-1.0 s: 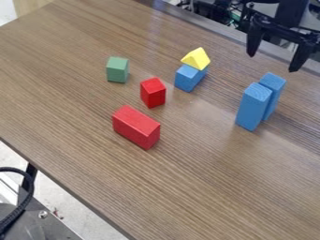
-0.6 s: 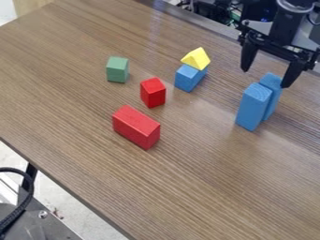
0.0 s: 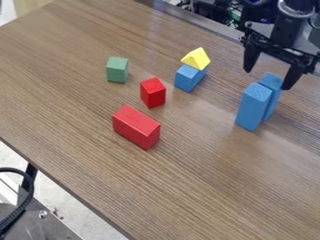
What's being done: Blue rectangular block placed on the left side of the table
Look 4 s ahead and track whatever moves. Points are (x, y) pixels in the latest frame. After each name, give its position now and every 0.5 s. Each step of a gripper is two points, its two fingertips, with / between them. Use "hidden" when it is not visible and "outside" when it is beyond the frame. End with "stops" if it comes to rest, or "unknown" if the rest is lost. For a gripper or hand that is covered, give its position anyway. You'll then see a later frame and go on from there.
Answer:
blue rectangular block: (267, 96) (265, 96) (263, 95) (258, 63) (212, 33) (147, 9) (130, 7) (134, 19) (141, 32)
black robot gripper: (247, 72)/(285, 90) (252, 82)/(279, 97) (252, 84)/(277, 99) (245, 54)/(272, 65) (225, 35)/(252, 44) outside outside (122, 13)/(145, 17) (130, 27)/(152, 30)

